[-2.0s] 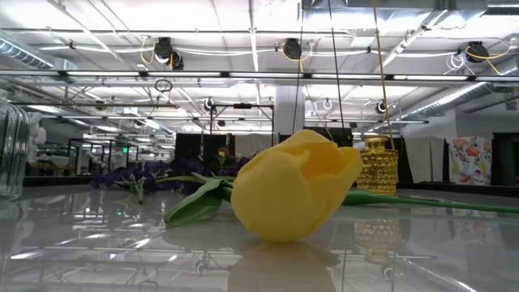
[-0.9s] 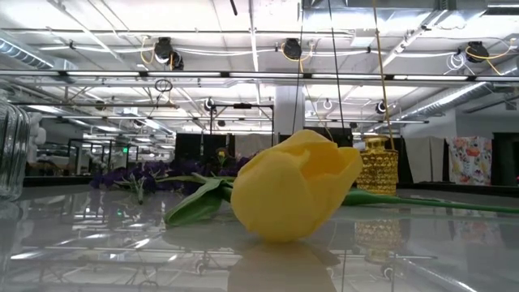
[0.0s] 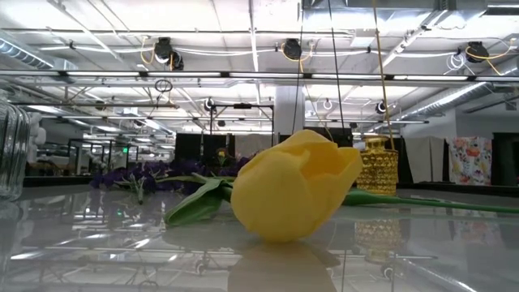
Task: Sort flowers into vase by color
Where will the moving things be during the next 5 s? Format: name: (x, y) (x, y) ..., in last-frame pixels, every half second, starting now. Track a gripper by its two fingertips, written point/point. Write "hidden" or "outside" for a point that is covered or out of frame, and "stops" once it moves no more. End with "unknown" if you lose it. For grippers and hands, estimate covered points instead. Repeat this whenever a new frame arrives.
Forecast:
tulip with green stem: hidden (91, 3) (51, 15) (25, 22) (9, 21) (18, 33) (37, 36) (50, 30) stops

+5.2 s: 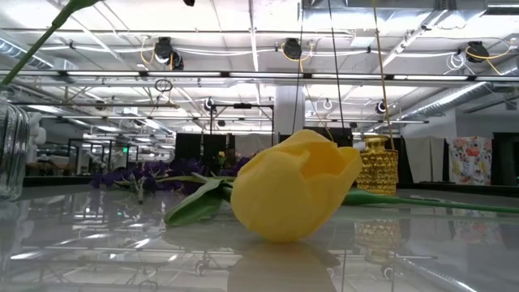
yellow tulip: (277, 188) (277, 188) (277, 188) (277, 188) (277, 188) (277, 188) (277, 188) (277, 188) (327, 190) (351, 153) (316, 58)
robot's left gripper: outside outside (256, 47)/(252, 42) (250, 81)/(239, 78) (241, 140)/(227, 139) (220, 150)/(198, 150) (213, 163)/(188, 164) (209, 170)/(184, 172) (198, 189)/(184, 190) (190, 173)/(189, 173) (196, 96)/(196, 97)

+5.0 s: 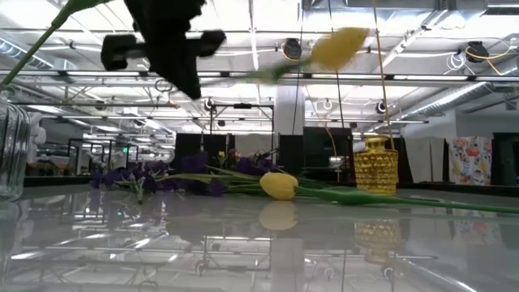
yellow tulip: (316, 58) (234, 39) (150, 11) hidden hidden hidden hidden hidden (221, 4) (230, 9) (234, 11)
robot's left gripper: (196, 96)/(196, 97) (193, 44)/(192, 44) outside outside outside outside outside outside outside outside outside

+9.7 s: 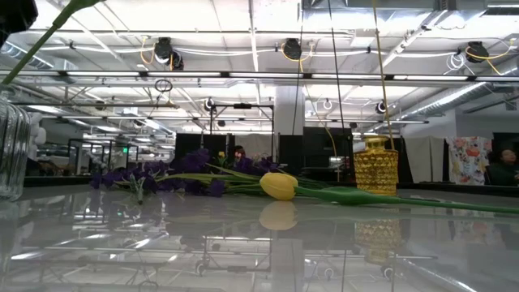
yellow tulip: (347, 195) (347, 195) (347, 195) (347, 195) (347, 195) (347, 195) (347, 195) (347, 195) (347, 195) (345, 195) (335, 176)
robot's right gripper: outside outside outside outside outside outside (259, 41)/(264, 52) (301, 146)/(305, 145) (337, 166)/(334, 164) (342, 204)/(338, 196) (340, 200)/(340, 199)

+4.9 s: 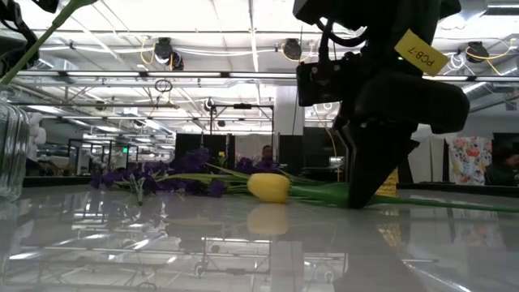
yellow tulip: (337, 195) (324, 101) (316, 45) hidden hidden hidden (194, 12) (193, 13) (195, 14) (204, 13) (202, 14)
robot's right gripper: (342, 204)/(341, 202) (312, 118)/(312, 118) outside outside outside outside outside outside outside stops

